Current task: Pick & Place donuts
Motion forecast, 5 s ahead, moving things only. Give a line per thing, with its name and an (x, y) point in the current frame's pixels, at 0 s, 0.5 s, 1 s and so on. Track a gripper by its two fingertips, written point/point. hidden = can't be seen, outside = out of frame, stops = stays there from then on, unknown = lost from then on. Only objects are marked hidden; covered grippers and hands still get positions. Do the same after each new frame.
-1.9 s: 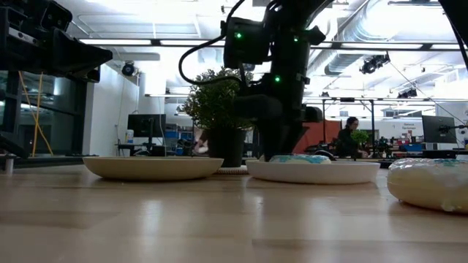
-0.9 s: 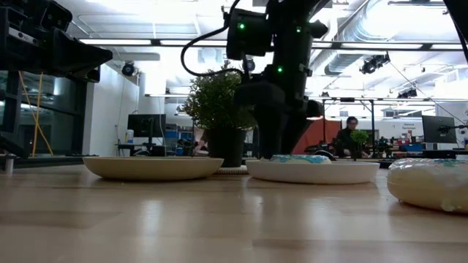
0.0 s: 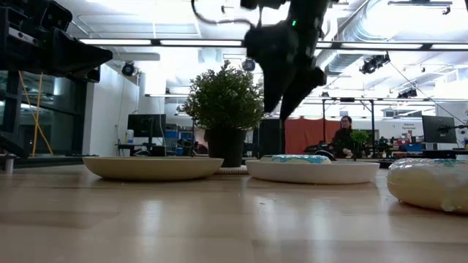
robot's right gripper: (268, 113)/(281, 119) (283, 50)/(292, 68) outside outside outside outside outside outside/(467, 152) outside/(460, 157) outside/(462, 174) outside/(461, 190)

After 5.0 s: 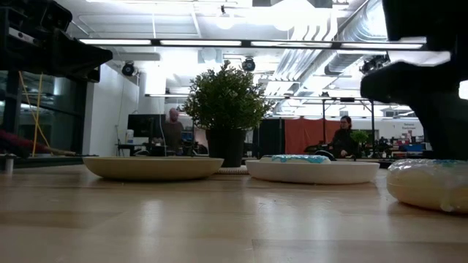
white frosted donut: (447, 186) (444, 183) (444, 184) (443, 184) (444, 184) (446, 185) (446, 185) (445, 177) (430, 119) (401, 79) (363, 96)
robot's right gripper: outside/(461, 190) outside/(447, 194) outside/(451, 194) outside/(466, 198) outside outside outside outside outside/(451, 125) (425, 74)/(398, 84) (365, 97)/(356, 101)

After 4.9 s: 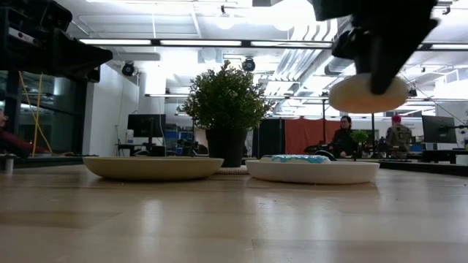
white frosted donut: (369, 94) (339, 104) (332, 121) (334, 133) (337, 144) (338, 154) (337, 160) (334, 161) stops
robot's right gripper: (377, 93)/(366, 98) (338, 106)/(335, 108) (329, 125)/(328, 125) (330, 135)/(325, 133) (344, 149)/(336, 145) (345, 166)/(337, 161) (340, 169)/(332, 164) (345, 171)/(330, 164) (340, 161)/(326, 155) (348, 130)/(336, 132) (337, 69)/(326, 83)

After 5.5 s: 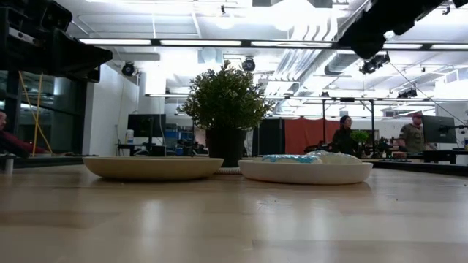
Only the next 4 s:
robot's right gripper: (343, 37)/(338, 43) (363, 34)/(362, 34) (360, 24)/(360, 24) (371, 28)/(370, 28) (382, 33)/(382, 33) (383, 43)/(383, 43) (384, 61)/(384, 61) (380, 66)/(380, 66) (379, 65)/(379, 65)

